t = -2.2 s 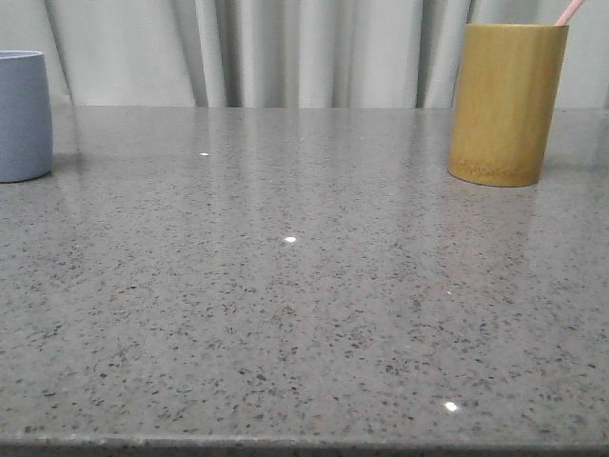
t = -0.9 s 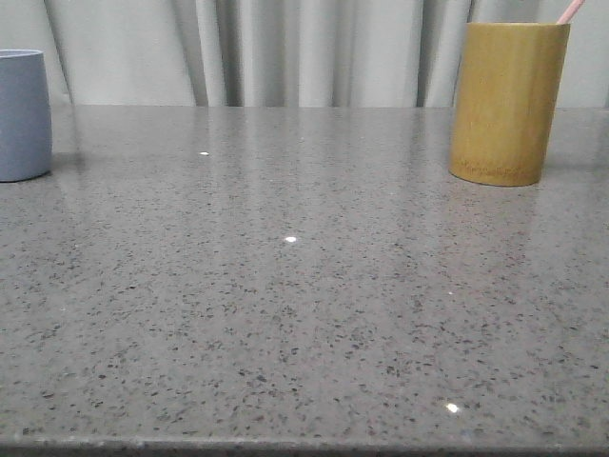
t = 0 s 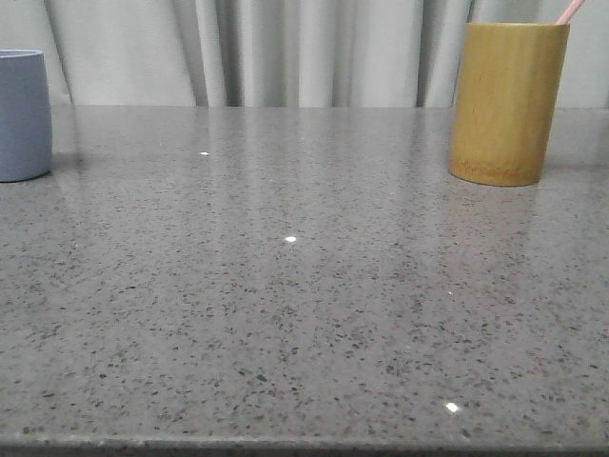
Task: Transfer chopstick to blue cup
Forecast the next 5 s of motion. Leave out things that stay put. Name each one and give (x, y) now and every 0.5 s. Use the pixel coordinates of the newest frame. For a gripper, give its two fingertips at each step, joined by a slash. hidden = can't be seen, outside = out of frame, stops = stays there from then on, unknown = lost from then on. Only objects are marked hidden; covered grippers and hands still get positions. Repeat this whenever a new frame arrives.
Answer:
blue cup: (8, 115) (8, 115) (8, 115) (8, 115) (8, 115) (8, 115) (6, 115) (87, 78) (167, 41) (209, 65) (241, 106)
black gripper: outside outside outside outside (0, 52)/(2, 29) outside outside outside outside outside (197, 72)/(211, 69)

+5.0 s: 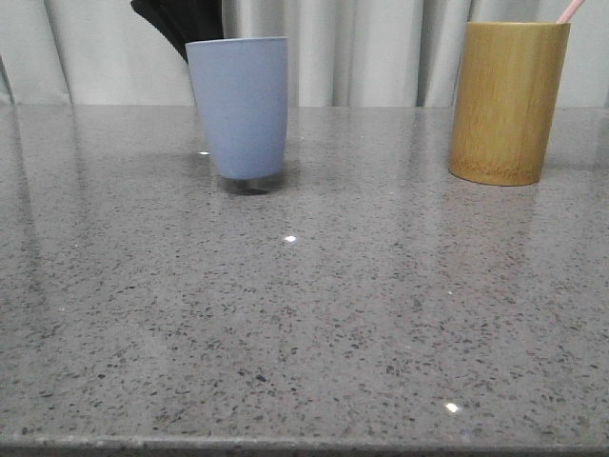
blue cup: (241, 106) (242, 118) stops
black gripper: (197, 72)/(211, 69) (198, 83)/(213, 79) (194, 84)/(224, 79) (191, 85)/(236, 80) outside outside outside outside outside outside outside

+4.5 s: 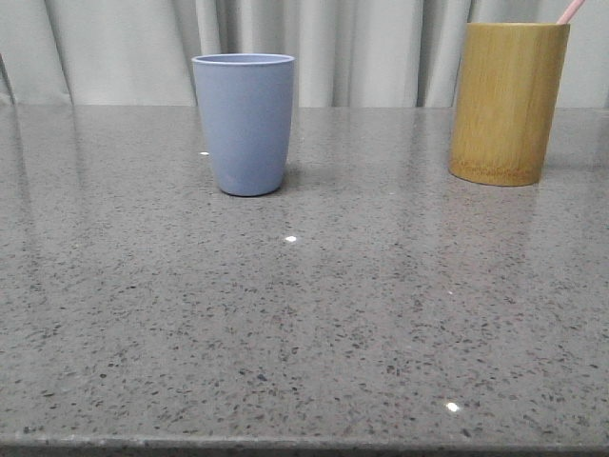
pink chopstick: (558, 29) (558, 29) (558, 29) (551, 25) (536, 16) (520, 7) hidden hidden hidden (283, 14) (278, 23)

